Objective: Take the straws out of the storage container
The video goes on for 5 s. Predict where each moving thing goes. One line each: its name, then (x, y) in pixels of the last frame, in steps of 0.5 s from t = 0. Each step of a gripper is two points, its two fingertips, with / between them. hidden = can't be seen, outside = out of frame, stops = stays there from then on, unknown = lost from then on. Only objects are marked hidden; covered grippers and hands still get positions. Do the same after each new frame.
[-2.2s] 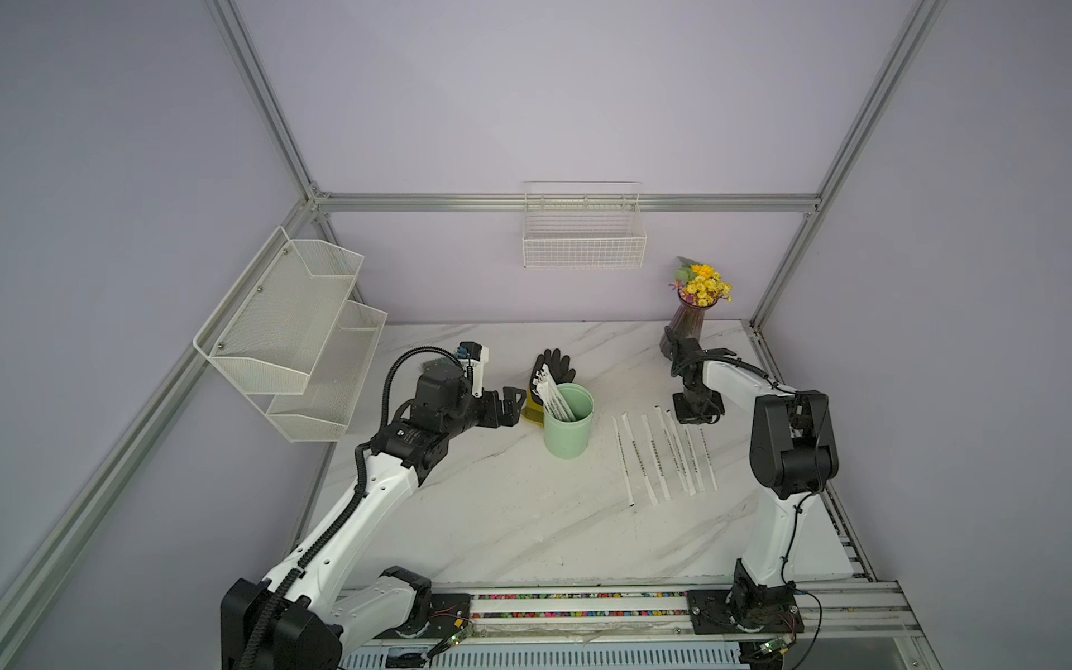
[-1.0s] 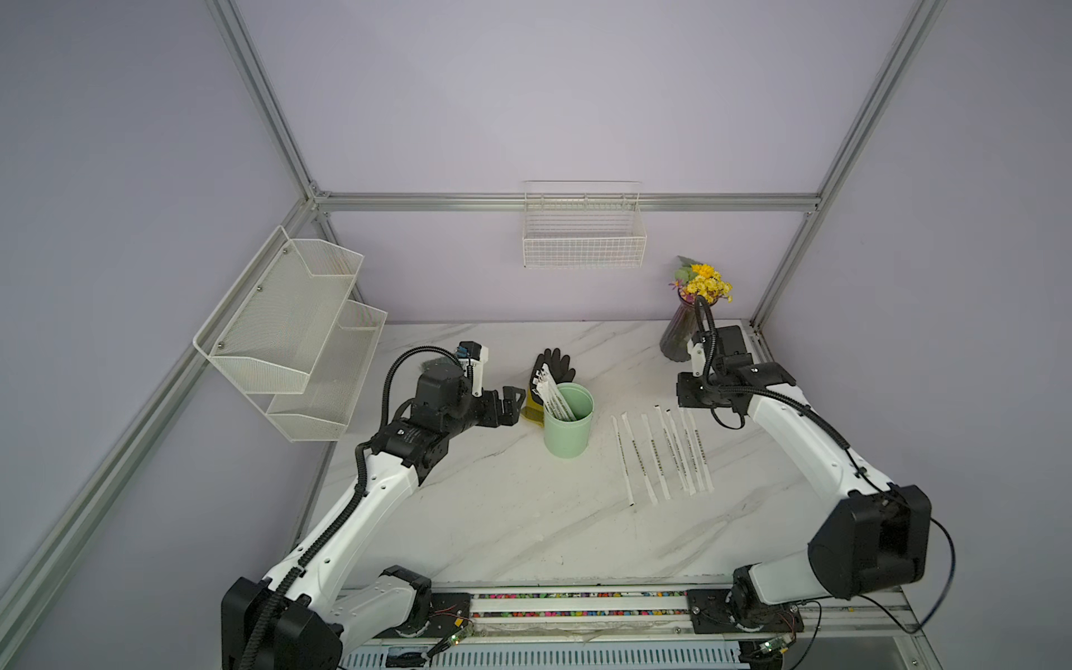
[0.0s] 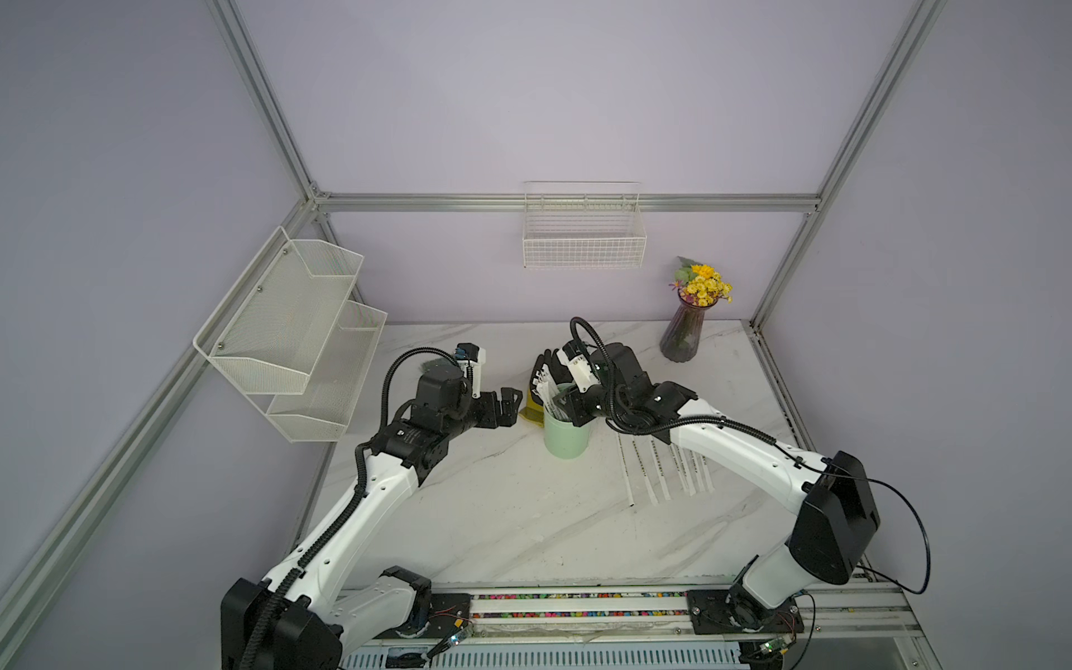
white paper-wrapped straw: (558, 400) (558, 400) (558, 400) (557, 400) (556, 396) (555, 384) (567, 373) (612, 380) (672, 395) (703, 425) (717, 444)
right gripper: (554, 407)/(558, 394) (549, 402)/(554, 390) (547, 397)/(551, 389) (548, 394)/(551, 388) (550, 384)/(552, 379) (553, 366)/(555, 361) (567, 351)/(568, 346) (610, 357)/(613, 354) (665, 372)/(670, 372) (692, 389)/(697, 389) (705, 401)/(710, 401)

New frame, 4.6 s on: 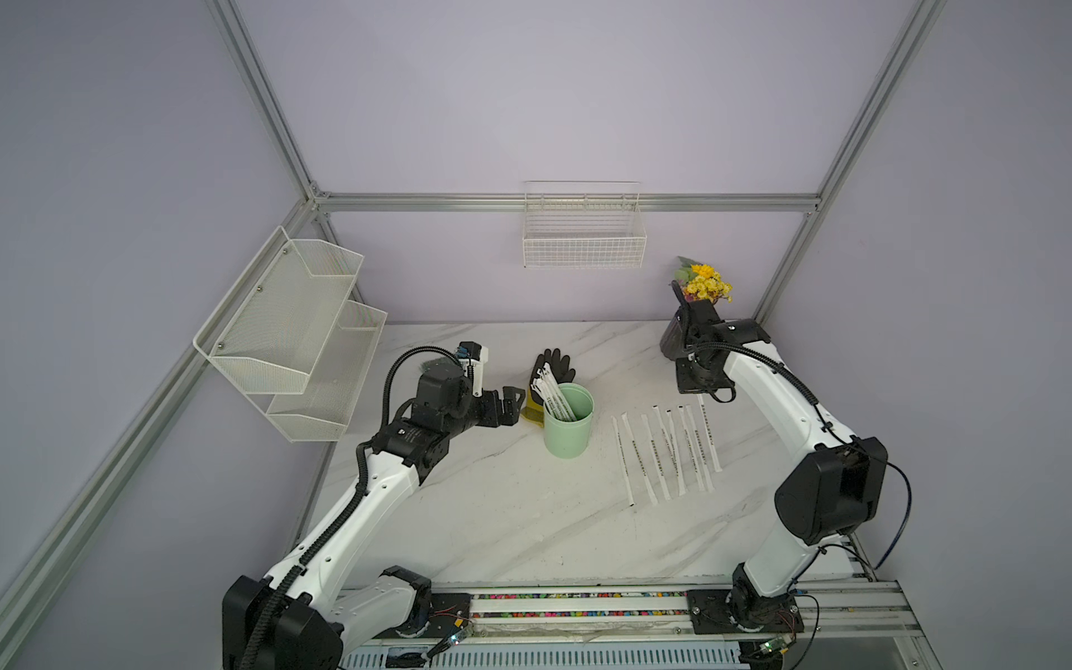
white paper-wrapped straw: (708, 432) (719, 447) stops
right gripper: (697, 392)/(702, 392) (707, 404)/(712, 404) (705, 407)/(710, 407) (704, 413)/(710, 413) (701, 415)/(712, 415) (680, 394)/(689, 392) (611, 395)/(617, 388) (561, 399)/(565, 387) (554, 397)/(559, 386) stops

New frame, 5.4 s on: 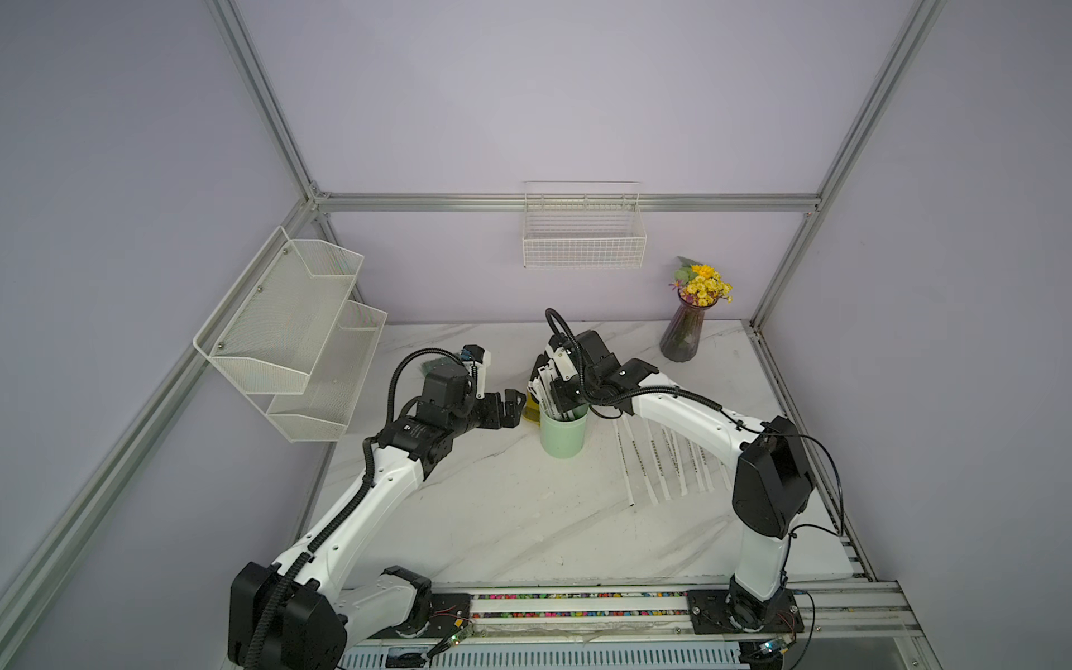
white paper-wrapped straw: (556, 402) (559, 394) (563, 385) (566, 377) (586, 366) (607, 401) (614, 442) (613, 464) stops
right gripper: (551, 389)/(553, 384) (556, 380)/(558, 375) (561, 372)/(563, 367) (566, 363)/(568, 358) (588, 346)/(589, 341) (606, 375)/(610, 373) (610, 410)/(615, 410) (606, 431)/(611, 431) stops

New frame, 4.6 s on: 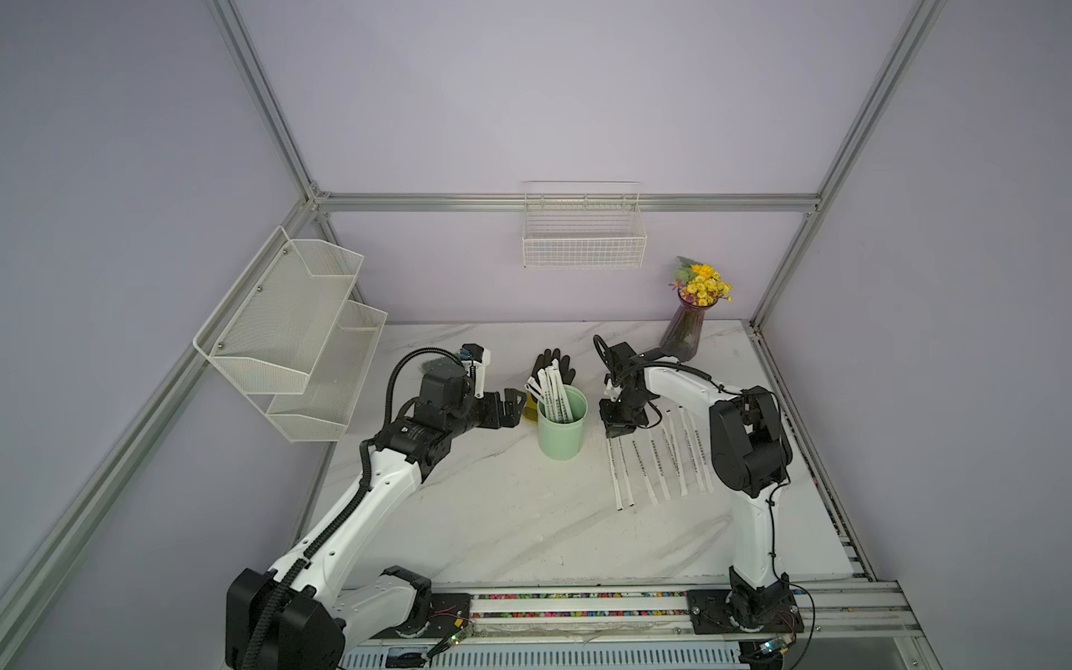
white paper-wrapped straw: (613, 467) (612, 469) (607, 466) (598, 464) (588, 460) stops
right gripper: (606, 435)/(611, 435) (606, 438)/(611, 438) (602, 434)/(607, 434) (595, 432)/(600, 431) (588, 428)/(592, 425) (585, 426)/(588, 422) (585, 425)/(588, 419) (593, 415)/(593, 407) (580, 408)/(581, 399) (568, 400)/(569, 390) (560, 395)/(562, 386)

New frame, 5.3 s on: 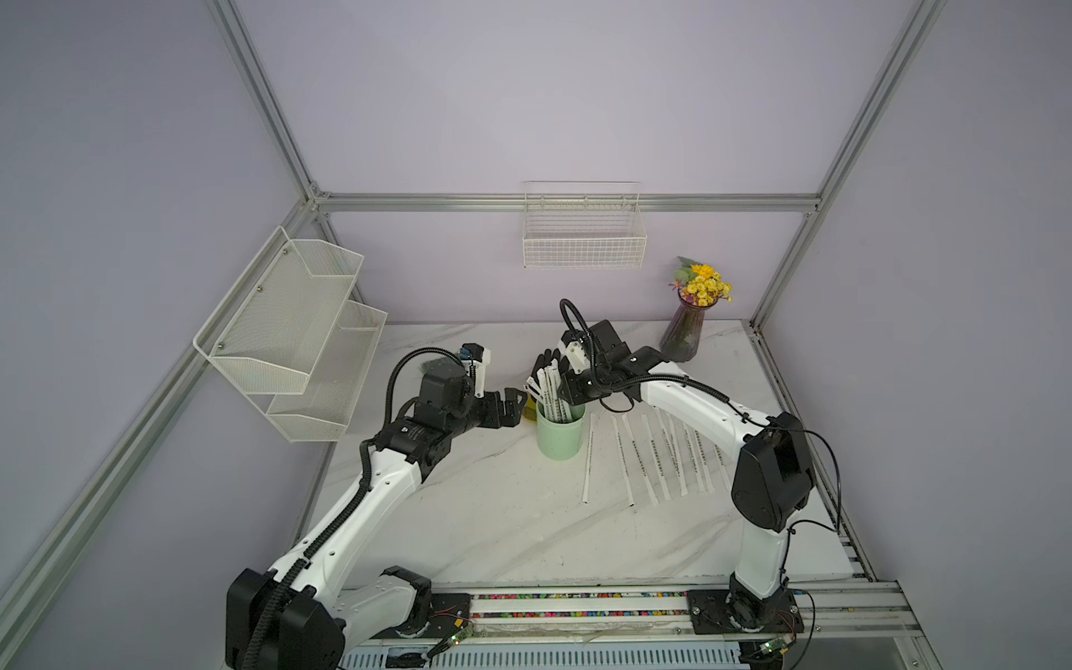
white paper-wrapped straw: (559, 400) (561, 400) (567, 396) (574, 387) (591, 372) (613, 397) (620, 438) (616, 458) stops
right gripper: (558, 394)/(559, 385) (561, 392)/(561, 387) (566, 387)/(567, 382) (574, 376)/(576, 371) (595, 356)/(597, 351) (615, 377)/(618, 372) (618, 413)/(623, 412) (612, 430)/(617, 430) (607, 433)/(612, 433) (605, 435)/(612, 435) (598, 413)/(603, 410)

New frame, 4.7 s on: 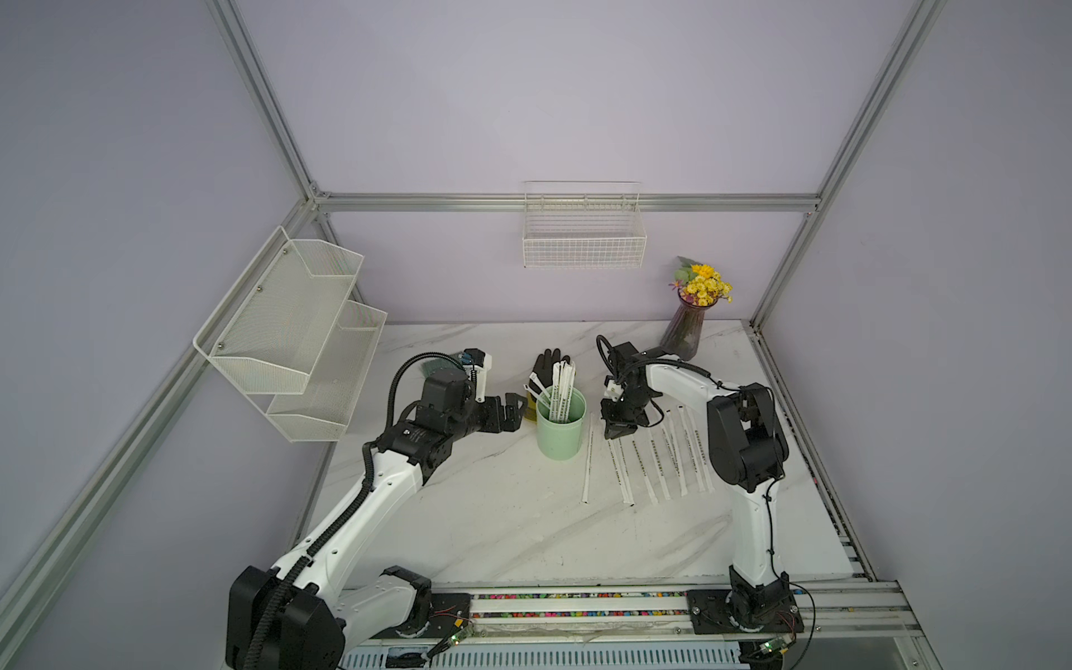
white paper-wrapped straw: (563, 399) (563, 399) (563, 399) (563, 399) (563, 399) (563, 399) (563, 399) (569, 394) (581, 390) (594, 378) (623, 370)
right gripper: (605, 437)/(613, 437) (594, 398)/(596, 392) (582, 385)/(583, 376) (573, 387)/(575, 378) (569, 385)/(571, 377) (569, 384)/(570, 378) (568, 384)/(569, 379) (574, 375)/(576, 370) (586, 374)/(588, 368) (601, 360)/(603, 355) (631, 351)/(633, 346)

